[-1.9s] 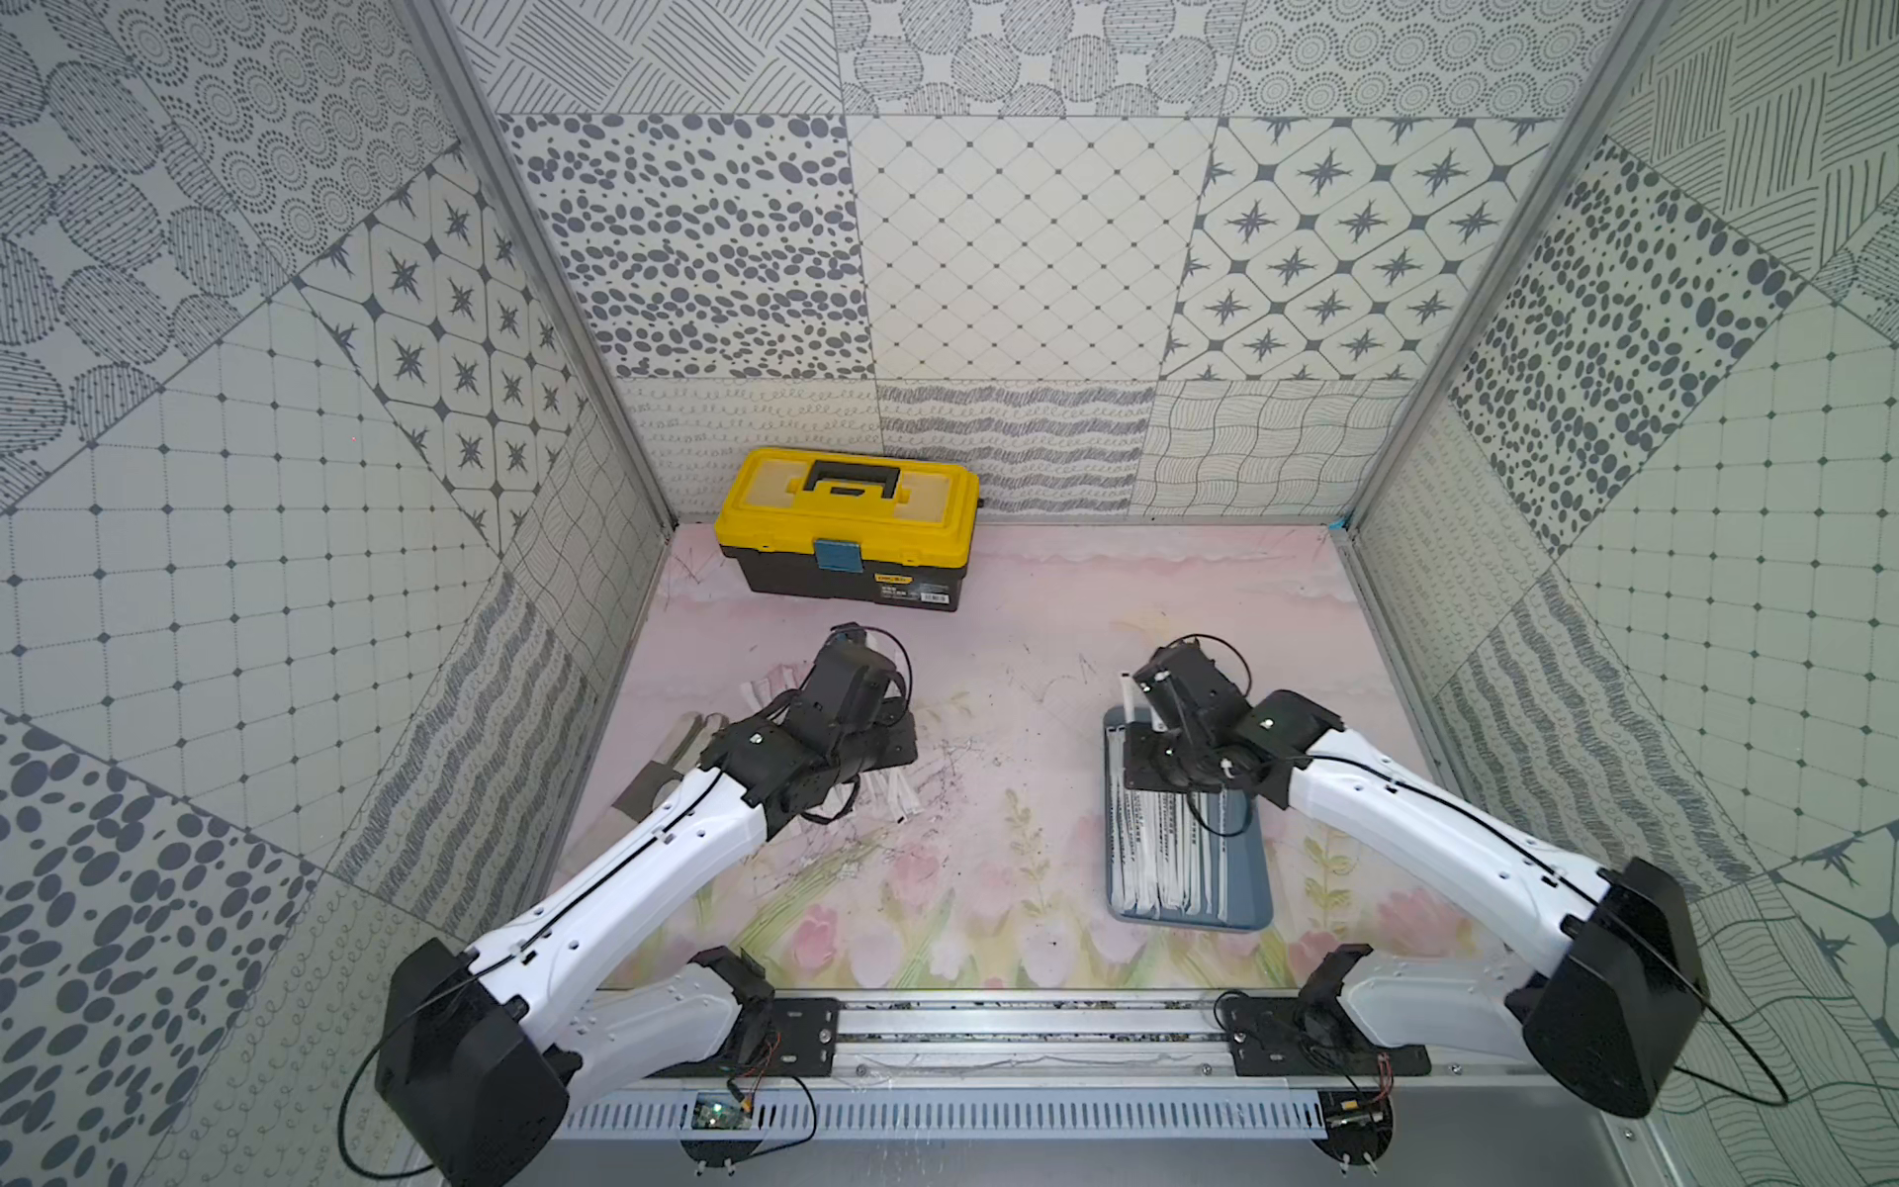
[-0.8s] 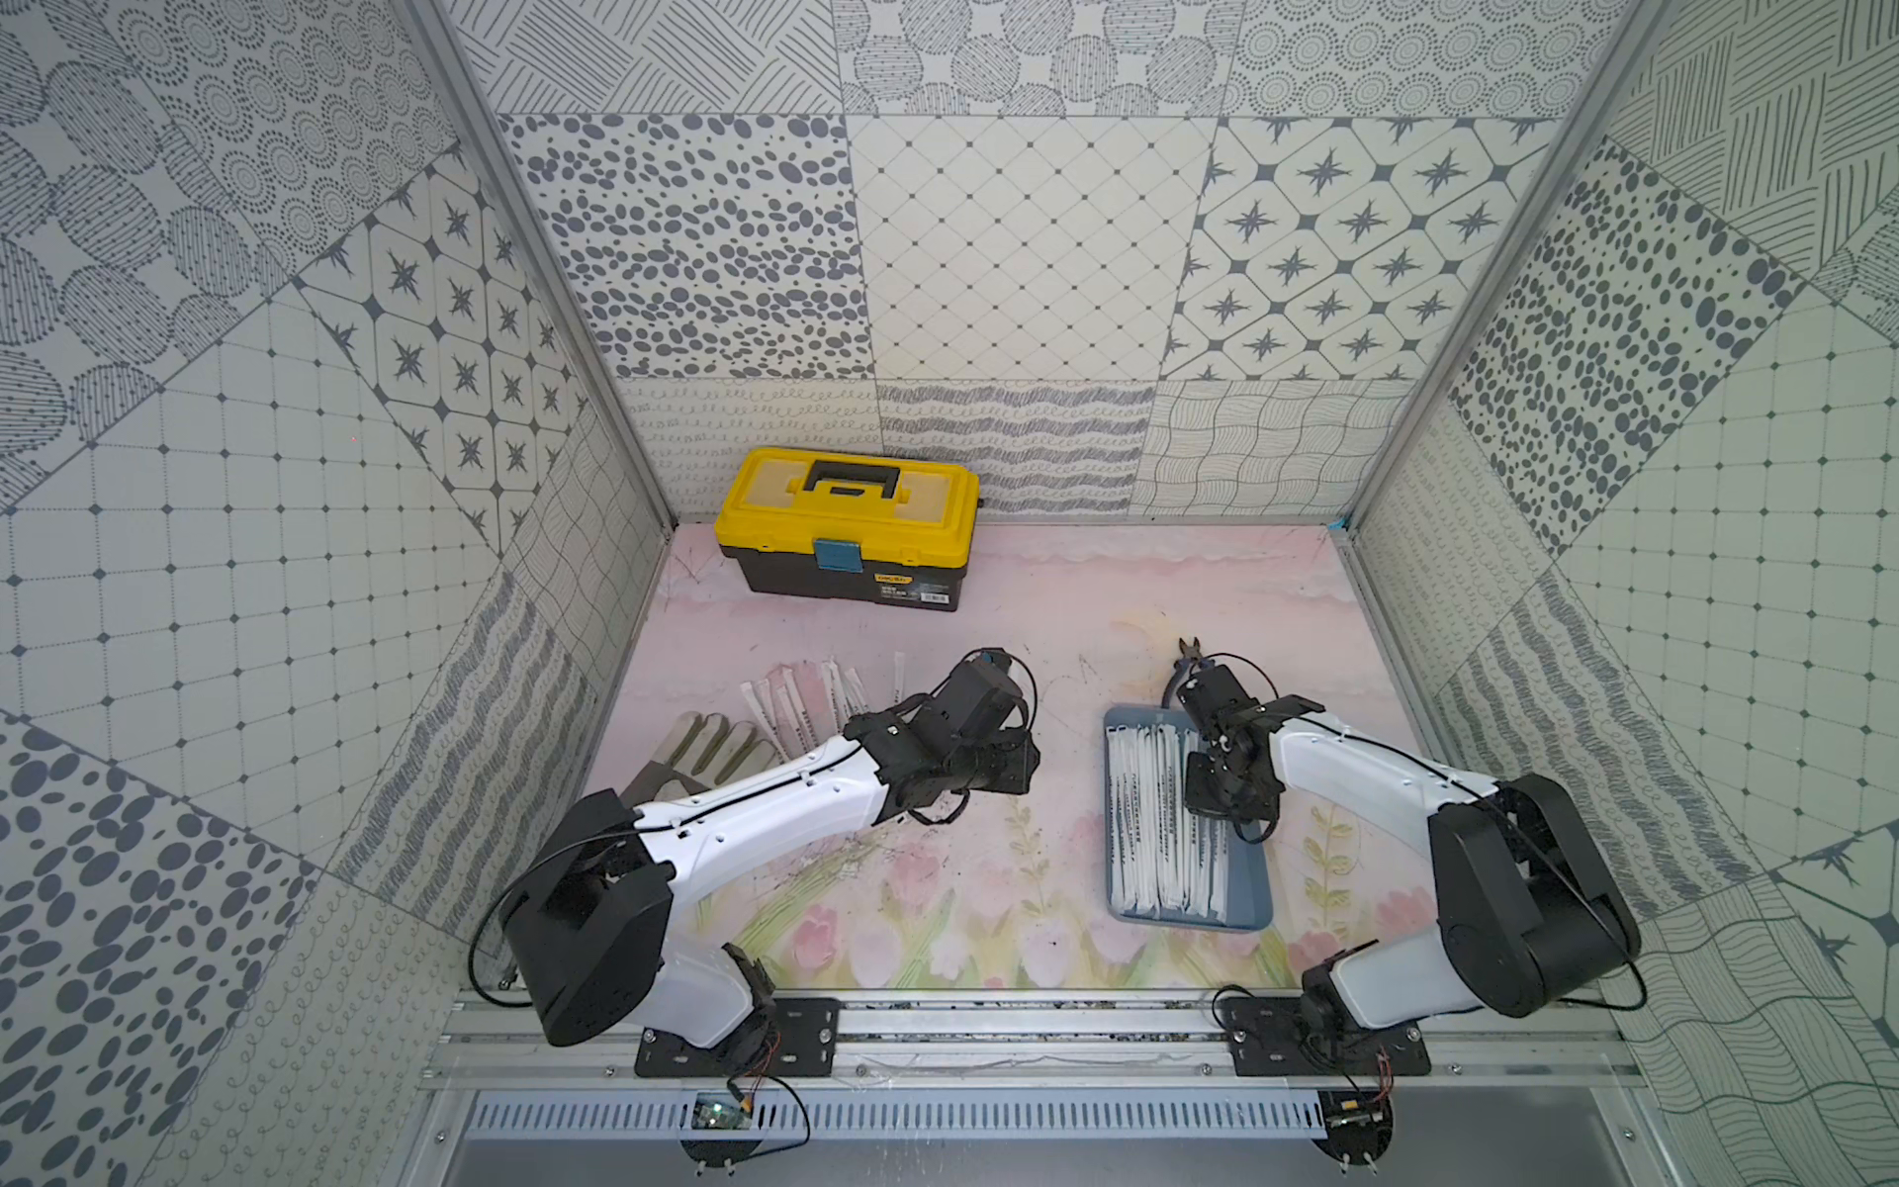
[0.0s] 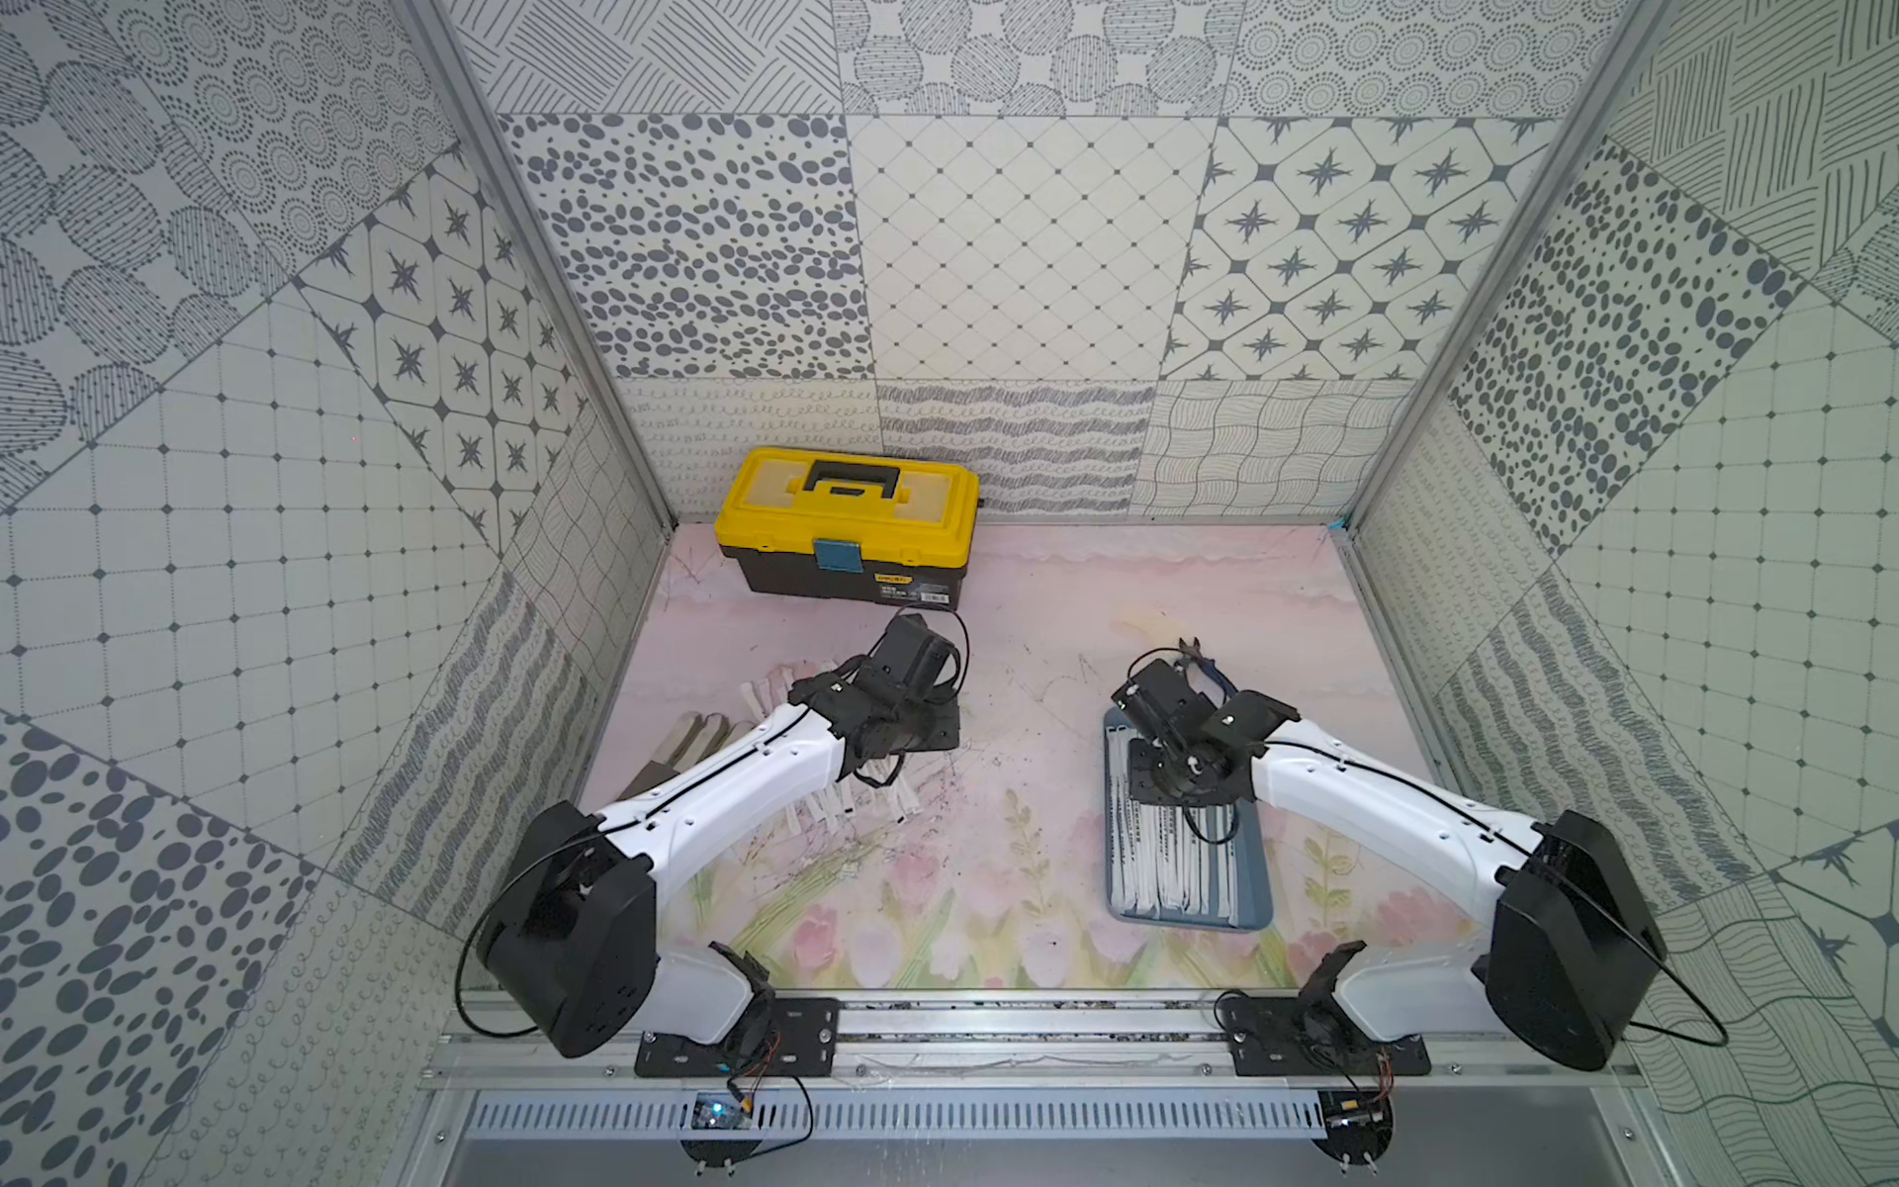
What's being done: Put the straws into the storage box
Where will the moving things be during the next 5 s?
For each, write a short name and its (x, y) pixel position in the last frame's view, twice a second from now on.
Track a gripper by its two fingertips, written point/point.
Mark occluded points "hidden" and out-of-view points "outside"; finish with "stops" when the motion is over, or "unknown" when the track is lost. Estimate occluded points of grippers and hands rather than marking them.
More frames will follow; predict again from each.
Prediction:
white wrapped straw: (902, 733) (902, 733) (904, 733) (909, 735) (918, 736) (973, 783) (1024, 831) (1024, 831) (1077, 789) (1166, 807) (1212, 820)
robot's left gripper: (927, 722)/(953, 721) (873, 742)/(889, 741) (879, 732)/(898, 732) (889, 722)/(912, 721) (911, 727)/(921, 726) (969, 767)/(971, 766) (983, 801)/(1004, 791) (923, 775)/(945, 766) (934, 755)/(959, 750) (1028, 784)/(1054, 787) (1005, 775)/(1031, 776)
robot's right gripper: (1145, 782)/(1165, 784) (1093, 790)/(1112, 792) (1087, 792)/(1105, 793) (1083, 795)/(1100, 797) (1079, 797)/(1096, 798) (1078, 790)/(1095, 792) (1032, 786)/(1051, 786) (1012, 801)/(1022, 801) (1070, 751)/(1071, 751) (1215, 781)/(1215, 781) (1203, 793)/(1213, 795)

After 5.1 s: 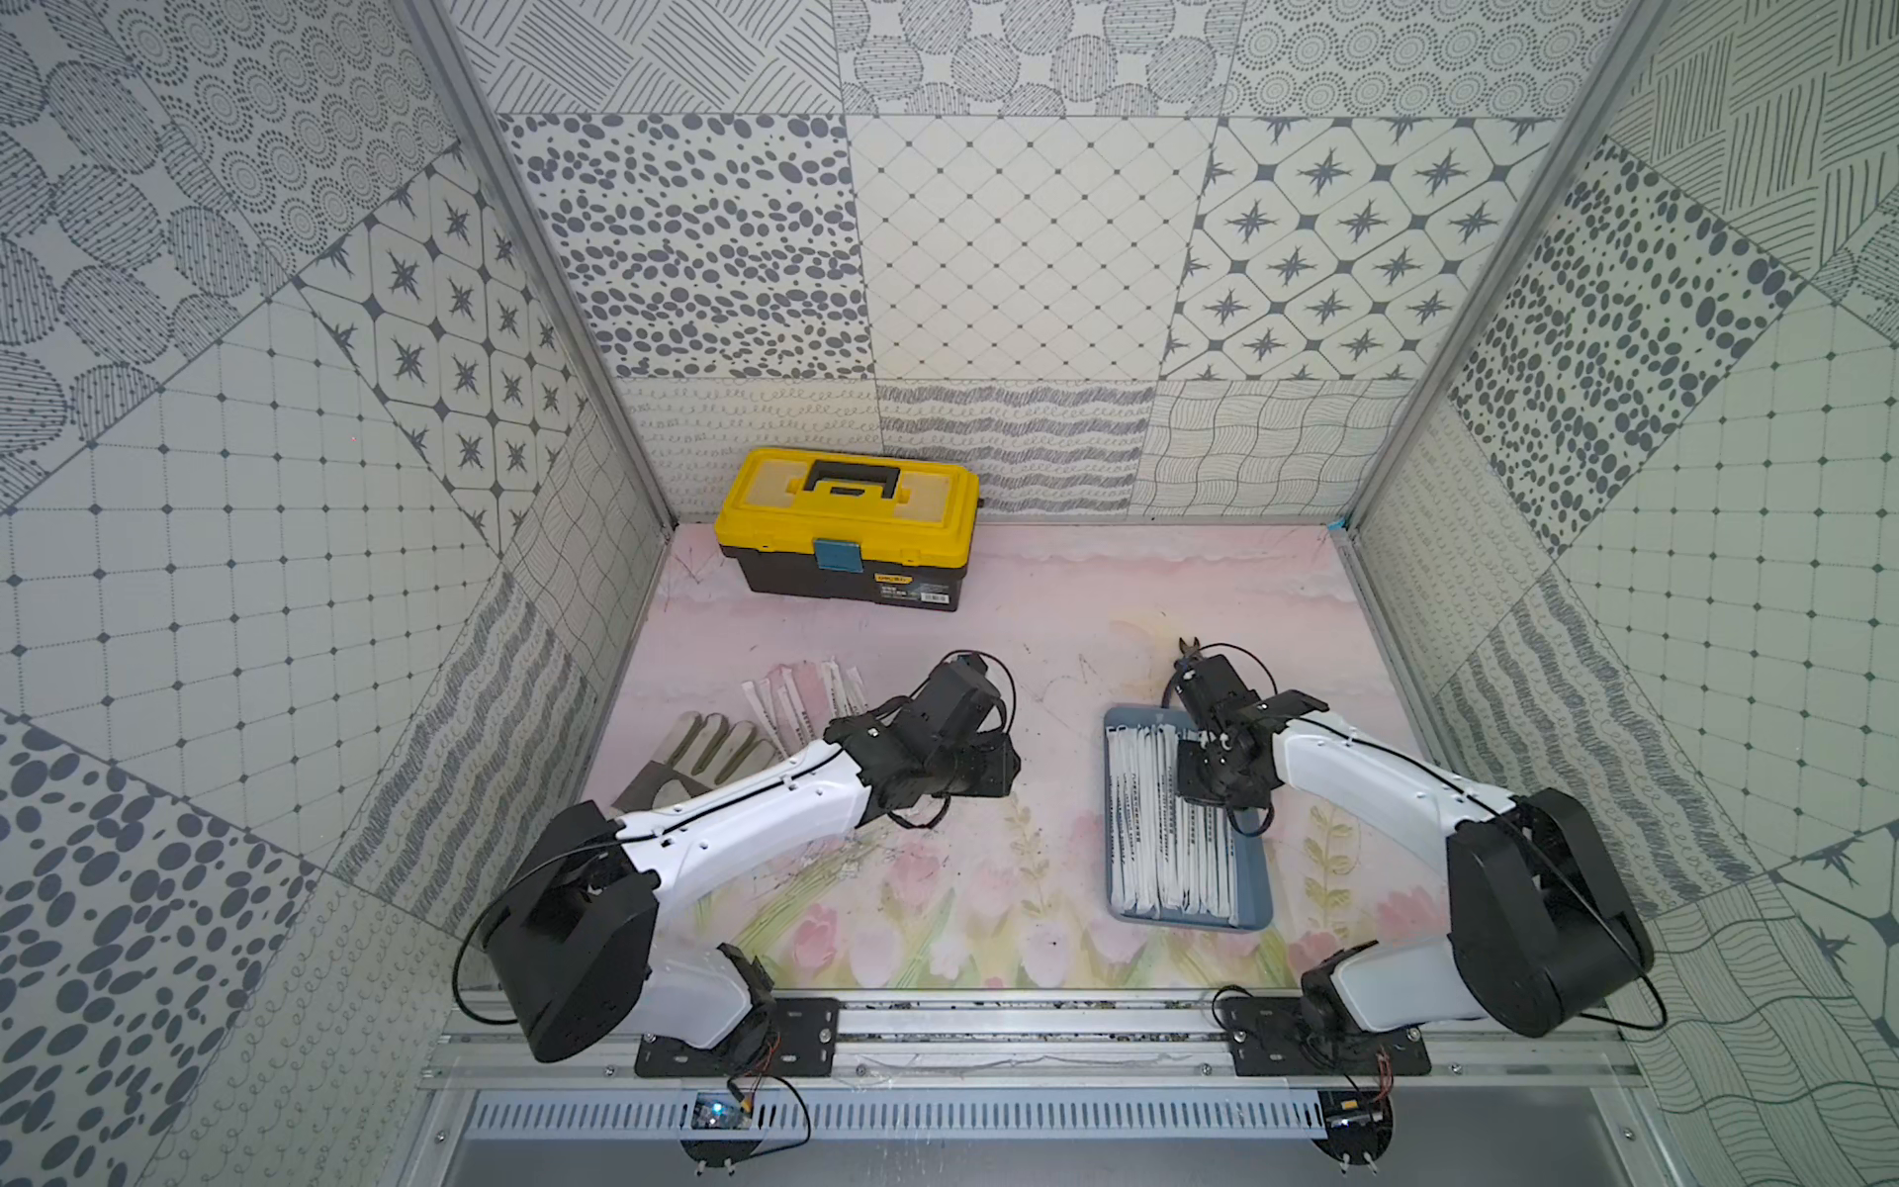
white wrapped straw: (878, 742) (878, 742) (881, 745) (946, 772) (979, 791) (1004, 808) (1028, 822) (1092, 824) (1130, 825) stops
white wrapped straw: (866, 742) (866, 742) (869, 745) (939, 772) (971, 790) (994, 806) (1012, 819) (1012, 819) (1012, 819) (1012, 819) (1031, 817)
robot's left gripper: (992, 765)/(1018, 765) (807, 737)/(843, 723) (740, 747)/(778, 726) (751, 748)/(786, 729) (855, 760)/(889, 750) (894, 775)/(924, 766) (900, 778)/(929, 770) (938, 767)/(968, 762) (983, 782)/(1013, 781) (913, 763)/(943, 757) (878, 799)/(909, 791)
robot's right gripper: (1195, 791)/(1209, 793) (946, 752)/(973, 745) (869, 745)/(894, 735) (918, 757)/(925, 754) (1027, 838)/(1052, 832) (1017, 785)/(1030, 783) (1020, 785)/(1023, 785) (1113, 754)/(1116, 755) (1116, 794)/(1124, 795) (1016, 782)/(1033, 781) (1004, 802)/(1019, 800)

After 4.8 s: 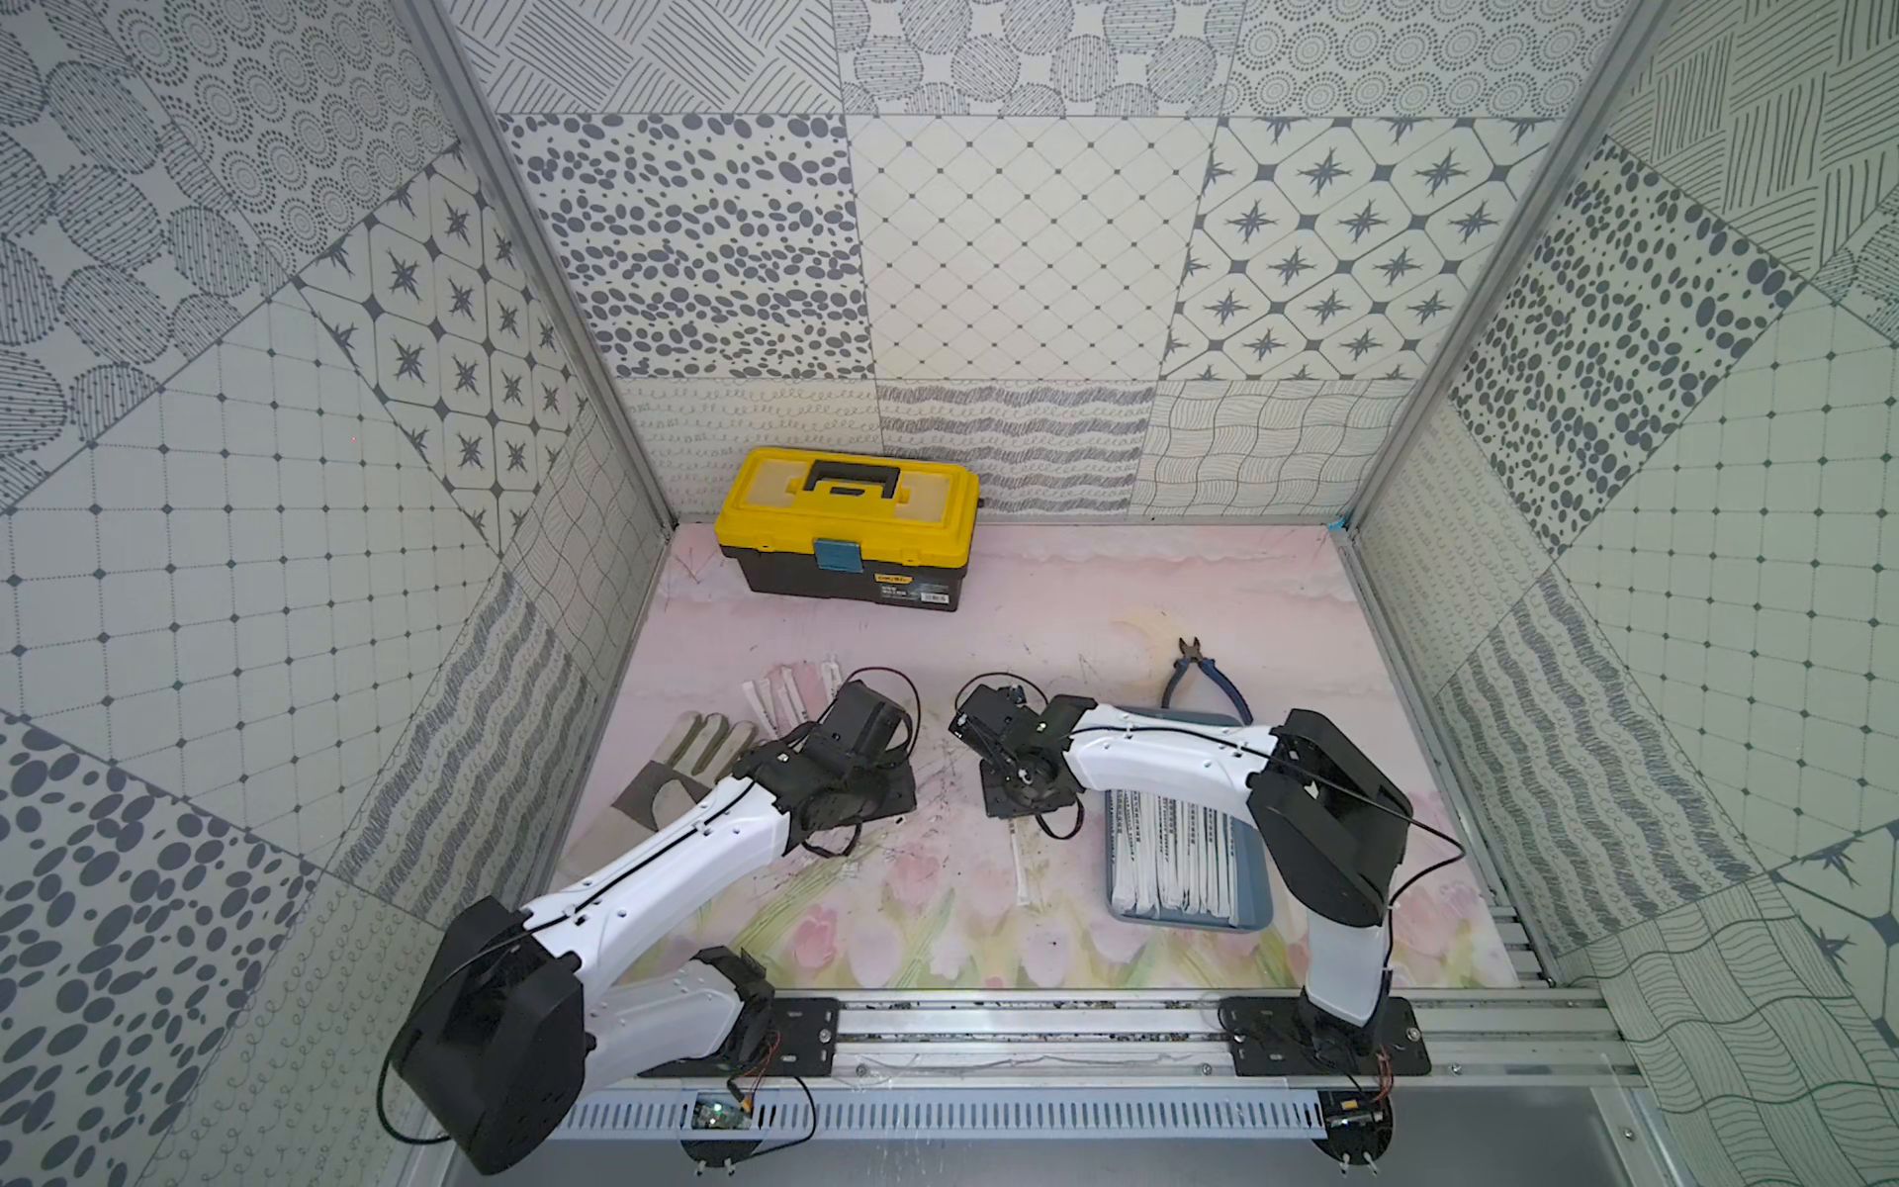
white wrapped straw: (1012, 819) (1059, 815) (1107, 811) (1145, 813) stops
white wrapped straw: (860, 745) (860, 745) (860, 745) (860, 745) (860, 745) (860, 745) (860, 745) (872, 751) (961, 775) stops
white wrapped straw: (840, 739) (840, 739) (840, 739) (840, 739) (840, 739) (840, 739) (840, 739) (858, 748) (946, 766) stops
robot's left gripper: (881, 791)/(912, 784) (878, 798)/(909, 790) (908, 755)/(940, 752) (1029, 786)/(1060, 791) (1017, 779)/(1048, 783) (867, 735)/(900, 727) (745, 751)/(781, 730) (741, 758)/(776, 736) (816, 758)/(849, 742) (848, 757)/(881, 744) (851, 758)/(884, 745)
robot's right gripper: (1006, 799)/(1022, 797) (1004, 803)/(1012, 802) (1082, 748)/(1087, 748) (1136, 776)/(1141, 776) (1119, 790)/(1134, 791) (973, 742)/(1000, 740) (847, 757)/(879, 747) (872, 761)/(883, 757) (984, 828)/(1004, 822) (961, 768)/(981, 763) (963, 773)/(977, 770)

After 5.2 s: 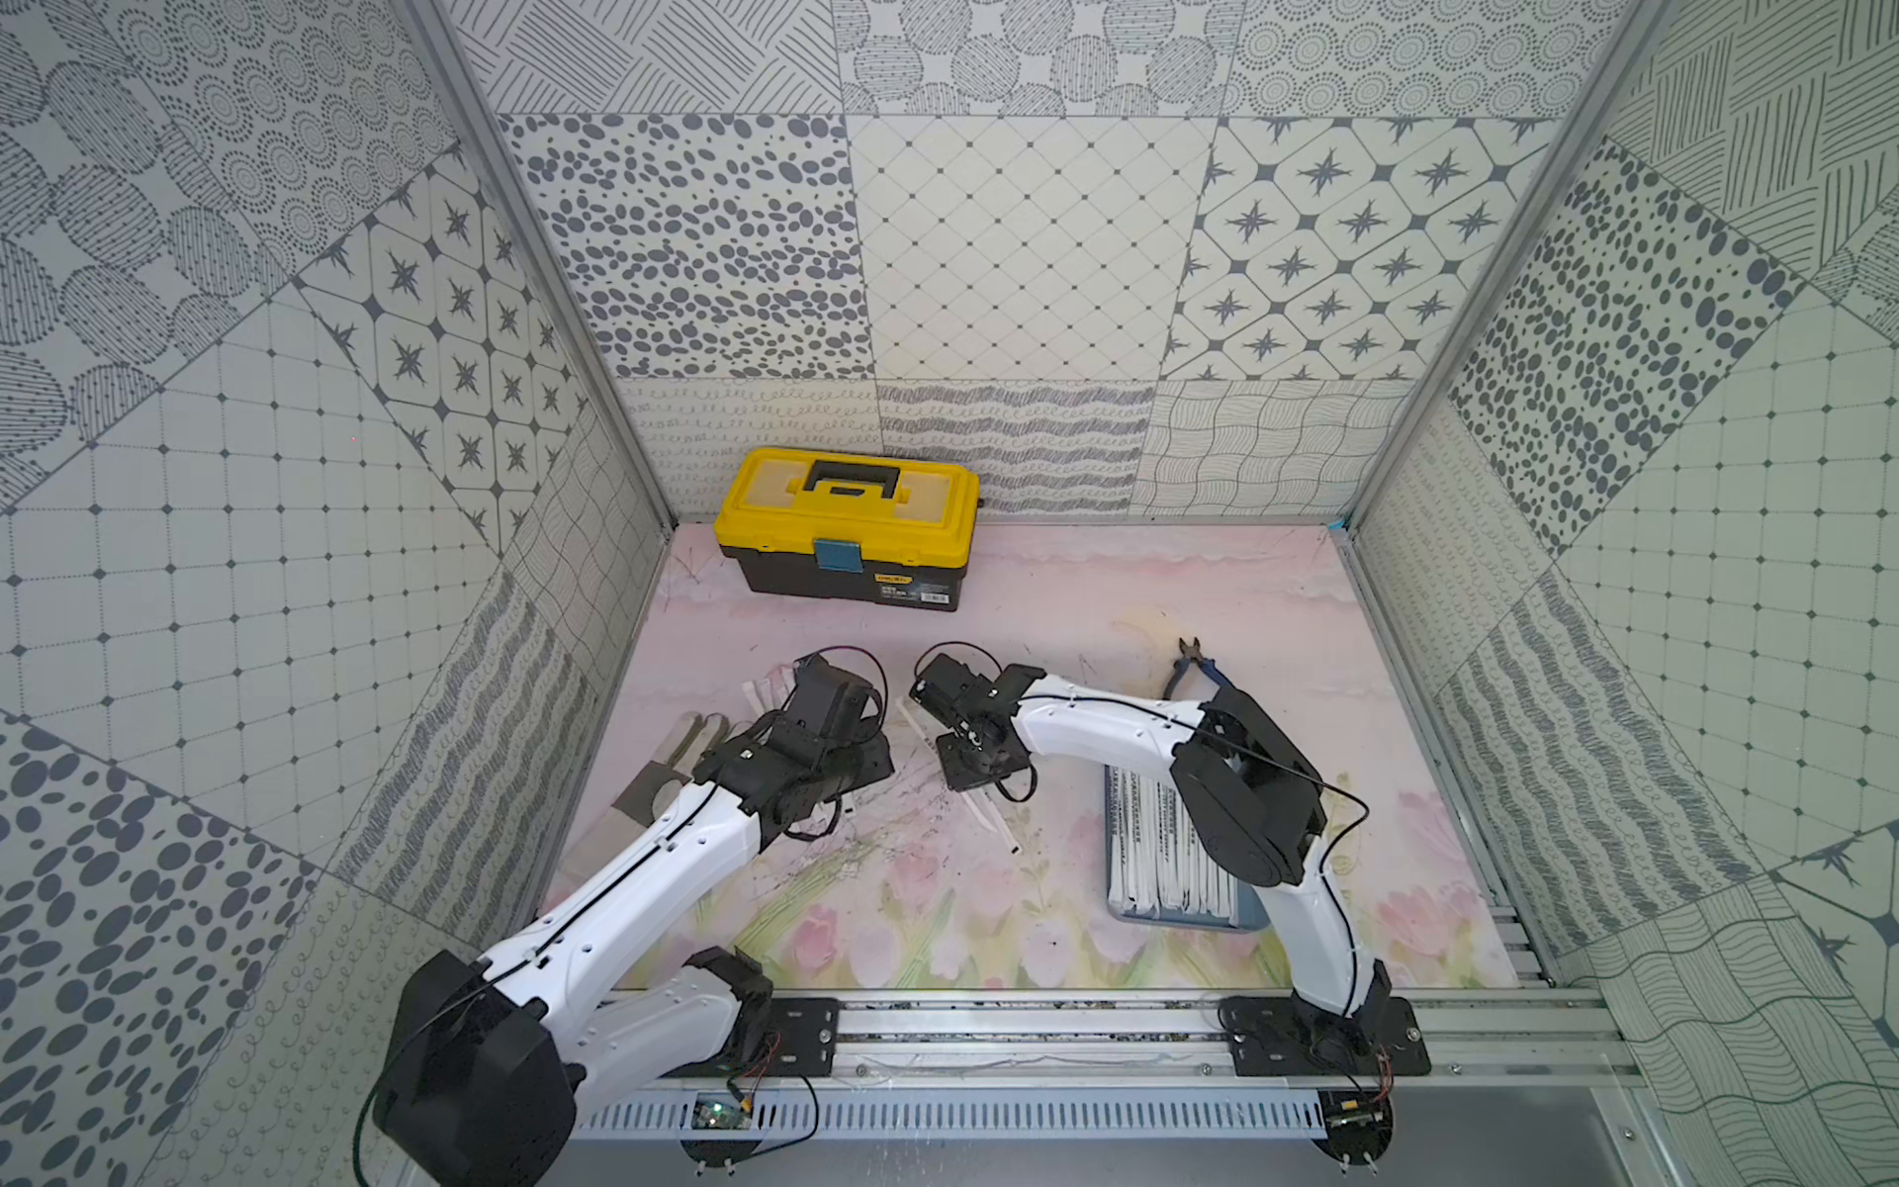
white wrapped straw: (967, 775) (1034, 769) (1141, 813) stops
white wrapped straw: (946, 766) (946, 771) (946, 772) (946, 772) (946, 772) (944, 772) (1007, 750) (1120, 775) (1180, 809) stops
robot's left gripper: (852, 757)/(885, 744) (868, 748)/(901, 737) (969, 753)/(1002, 752) (981, 751)/(1015, 752) (837, 761)/(874, 751) (810, 777)/(846, 764) (827, 746)/(862, 734) (1036, 731)/(1072, 738) (1062, 778)/(1097, 788) (1038, 766)/(1073, 775) (856, 740)/(893, 734)
robot's right gripper: (969, 771)/(977, 769) (1023, 760)/(1027, 760) (1150, 792)/(1155, 792) (1122, 792)/(1138, 792) (962, 752)/(989, 746) (931, 765)/(946, 760) (981, 756)/(984, 755) (1172, 773)/(1173, 773) (1172, 802)/(1174, 802) (1136, 796)/(1163, 798) (1002, 777)/(1032, 776)

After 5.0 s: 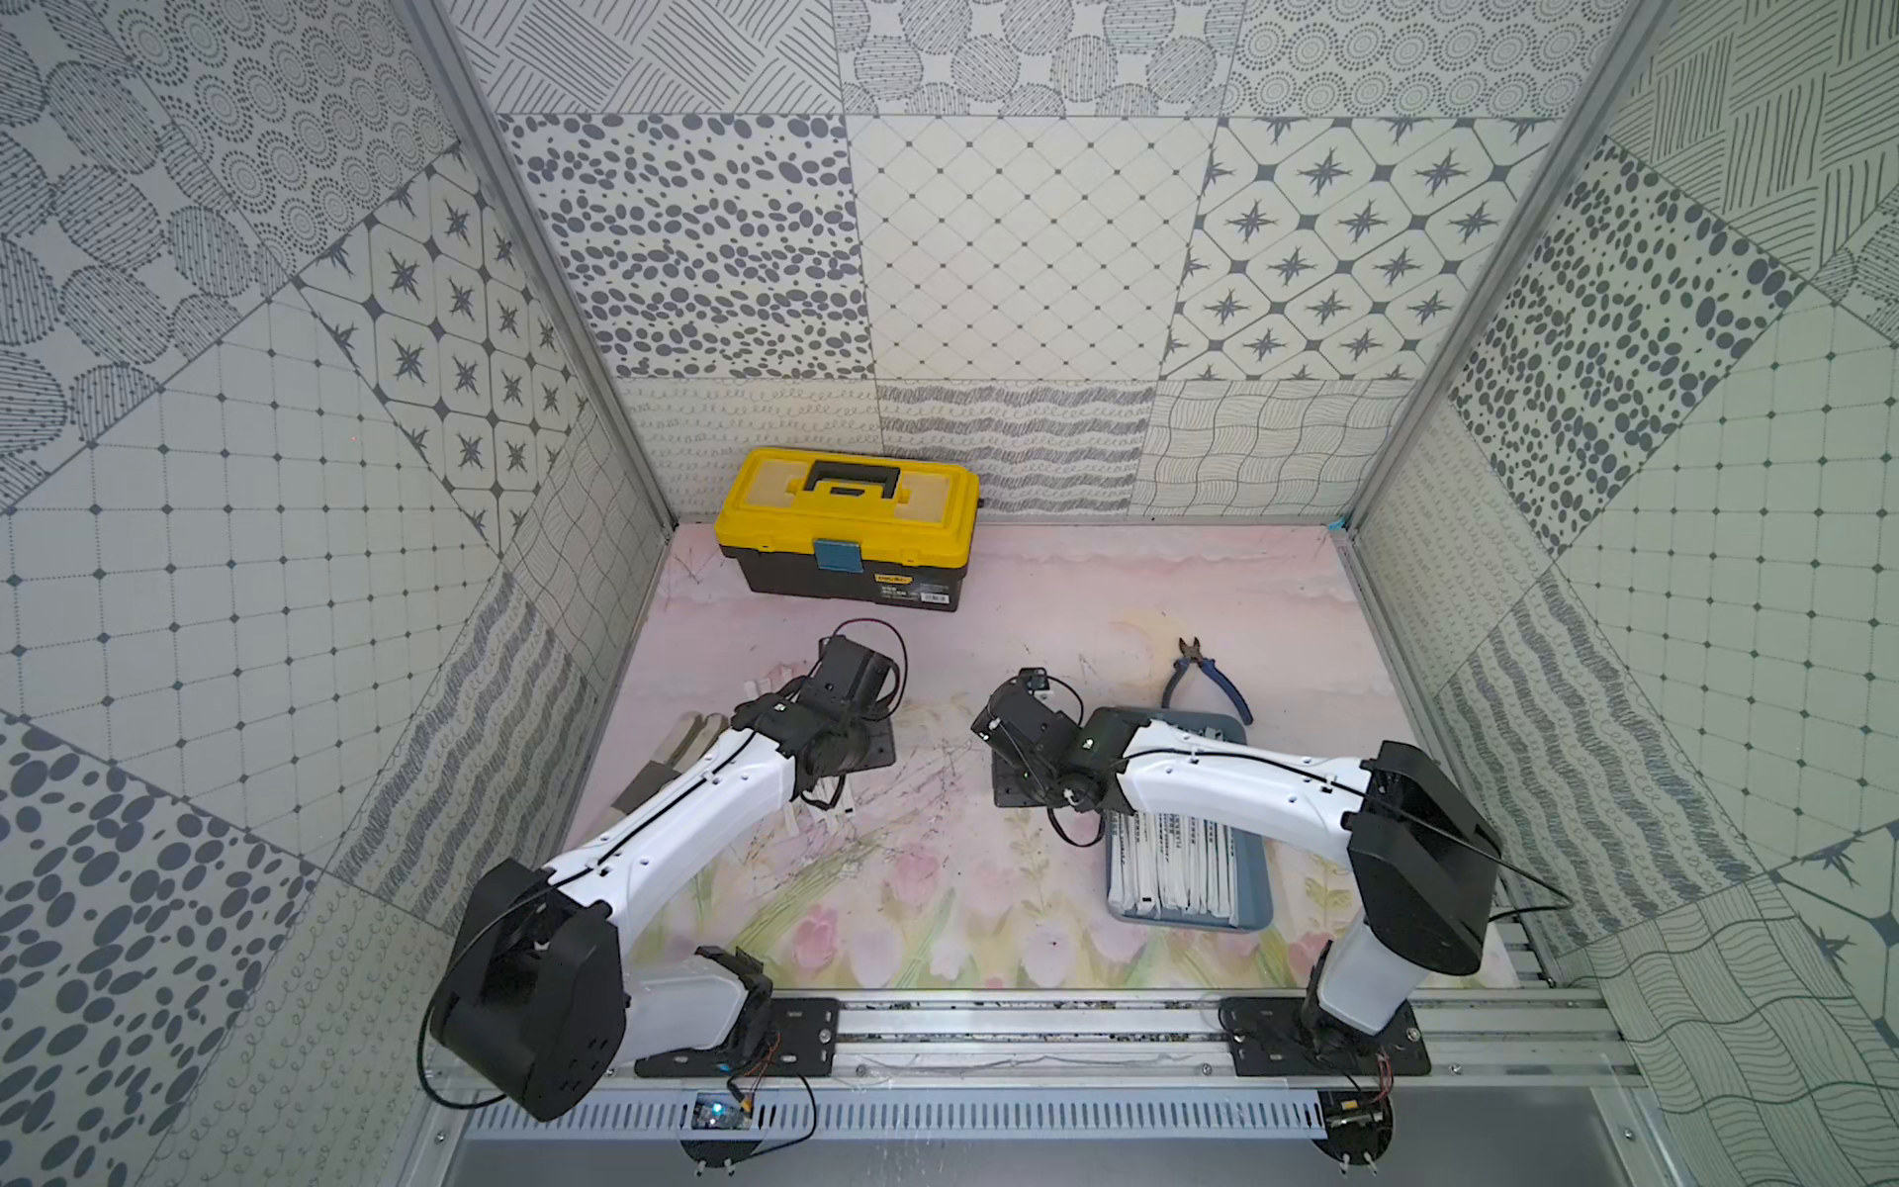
white wrapped straw: (813, 742) (813, 742) (813, 742) (870, 754) (945, 773) (986, 785) (991, 786) (1026, 787) (1105, 795) (1169, 803) (1167, 814)
white wrapped straw: (789, 751) (789, 751) (795, 751) (859, 760) (931, 781) (958, 799) stops
white wrapped straw: (828, 739) (828, 739) (828, 739) (875, 751) (943, 771) (972, 785) stops
robot's left gripper: (847, 745)/(883, 738) (805, 778)/(845, 767) (817, 781)/(847, 769) (869, 766)/(886, 760) (965, 826)/(987, 822) (887, 770)/(918, 759) (875, 789)/(907, 778) (879, 787)/(910, 776) (932, 773)/(964, 769) (1002, 775)/(1035, 777) (1001, 769)/(1034, 771)
robot's right gripper: (1001, 776)/(1031, 775) (988, 769)/(1018, 767) (986, 769)/(1016, 768) (986, 770)/(1016, 768) (1001, 761)/(1032, 760) (997, 753)/(1022, 749) (990, 773)/(1006, 771) (988, 742)/(993, 741) (1128, 717)/(1132, 718) (1170, 784)/(1174, 784) (1139, 792)/(1159, 792)

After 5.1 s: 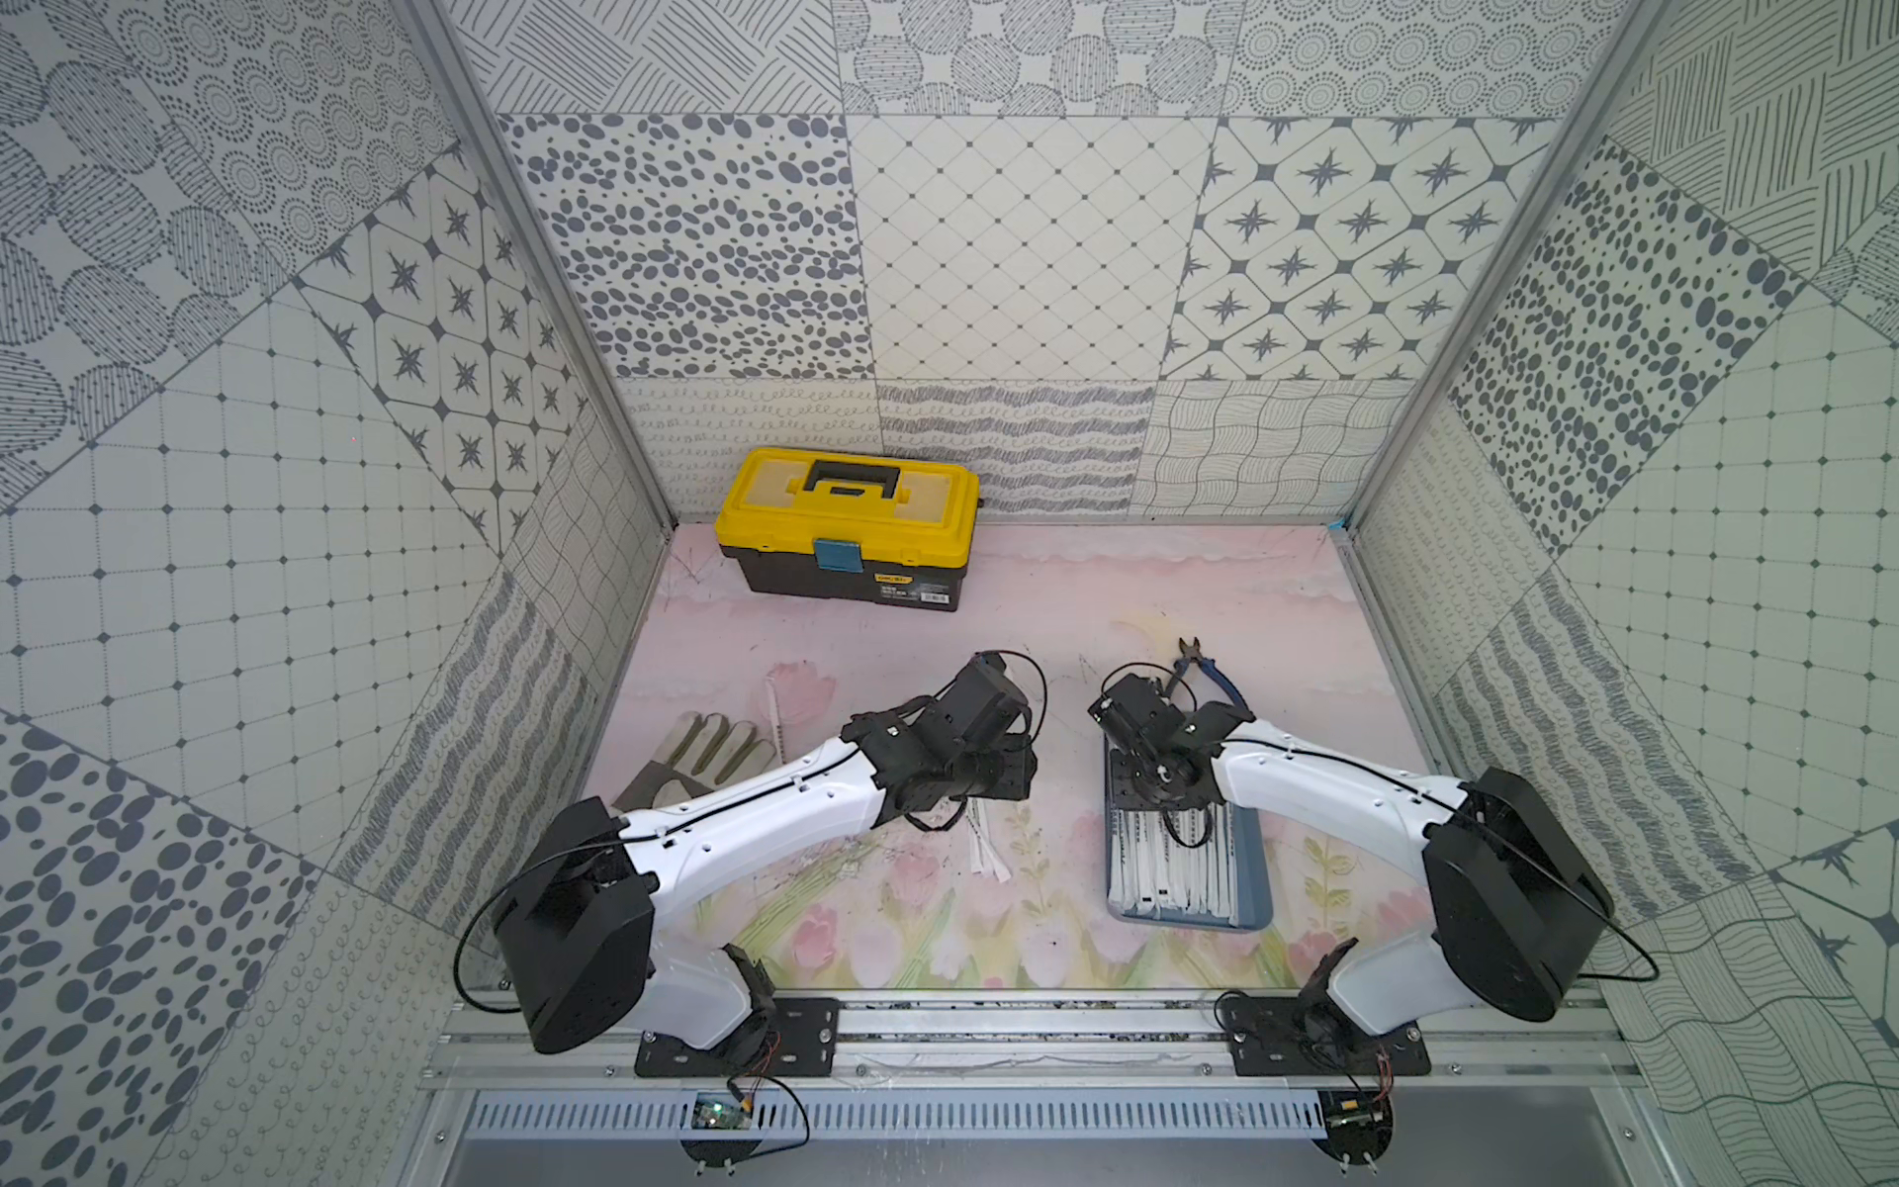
white wrapped straw: (961, 801) (961, 801) (961, 801) (961, 801) (961, 801) (962, 800) (990, 784) (1090, 763) (1191, 768) (1167, 786) (1169, 801)
robot's left gripper: (1001, 763)/(1034, 765) (929, 732)/(965, 731) (869, 740)/(905, 736) (828, 765)/(863, 753) (828, 773)/(863, 760) (834, 771)/(868, 758) (841, 733)/(875, 721) (940, 733)/(975, 732) (994, 747)/(1030, 750) stops
robot's right gripper: (1128, 788)/(1151, 787) (1043, 766)/(1071, 763) (1004, 763)/(1031, 759) (991, 779)/(1011, 775) (948, 797)/(965, 792) (952, 804)/(959, 802) (965, 771)/(967, 770) (1110, 745)/(1112, 745) (1188, 780)/(1189, 780) (1156, 776)/(1157, 776) (1164, 792)/(1167, 792)

